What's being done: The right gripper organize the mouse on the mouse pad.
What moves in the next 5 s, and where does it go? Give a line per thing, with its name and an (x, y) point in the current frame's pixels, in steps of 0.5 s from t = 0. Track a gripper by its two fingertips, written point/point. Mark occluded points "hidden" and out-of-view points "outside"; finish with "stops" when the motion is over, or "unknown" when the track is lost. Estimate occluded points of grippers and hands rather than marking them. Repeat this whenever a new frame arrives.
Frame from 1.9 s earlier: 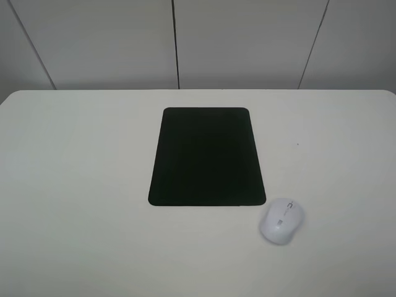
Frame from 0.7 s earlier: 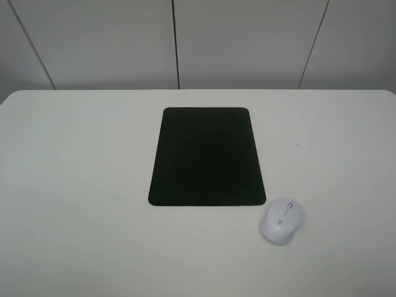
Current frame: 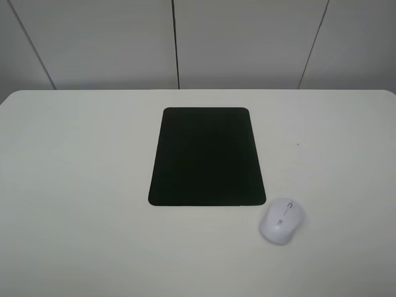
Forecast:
right gripper: outside outside (330, 153)/(378, 165) (281, 178)/(334, 192) (271, 187)/(324, 203) (263, 196)/(313, 213) (262, 204)/(310, 224) (263, 211)/(309, 231) (265, 218)/(306, 236) (265, 218)/(302, 233) (265, 217)/(299, 230)

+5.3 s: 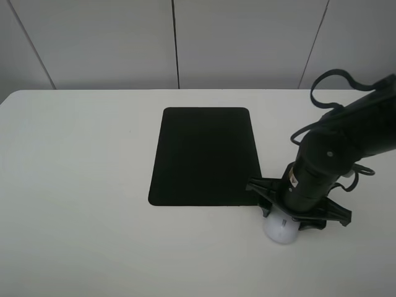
white computer mouse: (283, 222) (277, 190) (262, 160) (229, 143) (211, 139) (206, 142) stops
right gripper: (265, 217)/(299, 230) (259, 187)/(295, 194) (245, 160)/(280, 160) (213, 146)/(245, 141) (197, 141)/(225, 137) (192, 144)/(220, 140) (190, 146)/(219, 142) (190, 141)/(222, 137) (190, 133)/(226, 130) (191, 126)/(229, 122) (234, 133)/(275, 133)

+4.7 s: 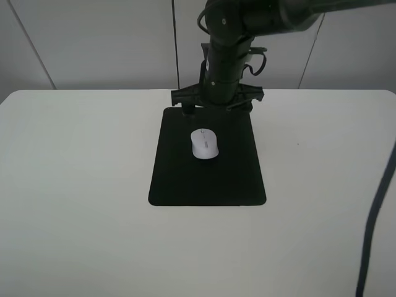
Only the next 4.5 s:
right gripper: (191, 123)/(231, 119) (262, 137)/(305, 139) (331, 144)/(384, 150) outside outside outside outside outside outside outside

